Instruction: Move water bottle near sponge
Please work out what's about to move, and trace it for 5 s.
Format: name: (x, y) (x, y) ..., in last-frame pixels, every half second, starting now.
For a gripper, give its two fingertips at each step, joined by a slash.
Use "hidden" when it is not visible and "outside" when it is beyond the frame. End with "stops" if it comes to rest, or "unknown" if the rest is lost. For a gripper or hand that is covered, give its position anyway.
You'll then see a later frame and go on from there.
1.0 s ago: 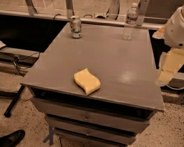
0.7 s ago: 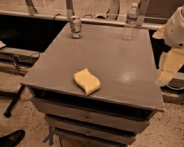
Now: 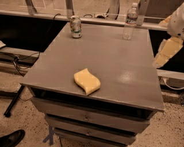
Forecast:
clear plastic water bottle: (130, 22) (130, 22) (130, 22) (130, 22) (130, 22) (130, 22) (130, 22) (131, 20) (132, 18) (129, 20) (127, 26)
robot gripper: (155, 66)/(160, 24) (146, 45)/(160, 14) (137, 36)/(157, 11) (133, 33)/(153, 16) (129, 31)/(145, 20) (125, 31)/(136, 22) (124, 30)/(129, 24) (125, 27)/(129, 23) (125, 26)/(129, 22) (123, 28)/(126, 23) (121, 34)/(124, 29)

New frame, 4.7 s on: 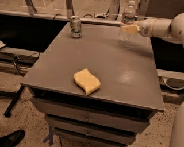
clear plastic water bottle: (128, 22) (127, 28) (124, 36) (119, 43) (113, 50) (108, 54) (105, 55) stops
robot gripper: (121, 29)/(125, 24) (121, 36)/(124, 31) (117, 44)/(121, 38) (112, 52)/(116, 46) (107, 59)/(111, 52) (102, 64)/(106, 56) (100, 66)/(104, 57) (101, 67)/(104, 57) (103, 72)/(107, 55) (107, 75)/(111, 50) (115, 71)/(118, 44)

